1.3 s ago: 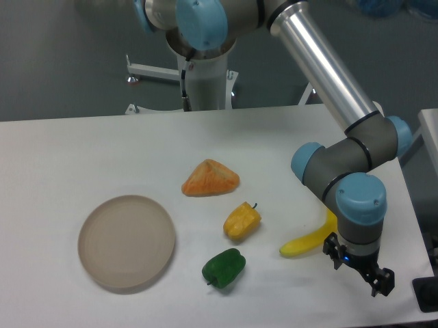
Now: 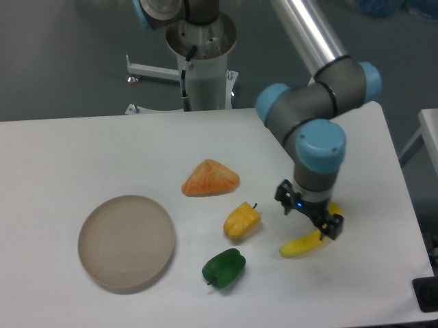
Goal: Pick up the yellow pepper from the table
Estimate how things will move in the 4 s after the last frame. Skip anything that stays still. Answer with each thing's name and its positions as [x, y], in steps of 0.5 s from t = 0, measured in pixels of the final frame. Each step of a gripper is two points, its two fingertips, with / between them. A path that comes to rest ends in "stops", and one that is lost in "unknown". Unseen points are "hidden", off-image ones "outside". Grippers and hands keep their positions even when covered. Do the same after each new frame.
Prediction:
yellow bell pepper: [242, 221] [242, 221] [242, 221] [242, 221] [242, 221] [241, 221] [250, 223] [270, 216] [279, 210]
gripper: [332, 240]/[298, 217] [262, 221]/[235, 197] [248, 222]/[221, 199] [251, 225]/[224, 203] [253, 226]/[227, 203] [251, 224]/[232, 208] [256, 224]/[239, 210] [284, 220]/[267, 205] [294, 213]/[276, 197]

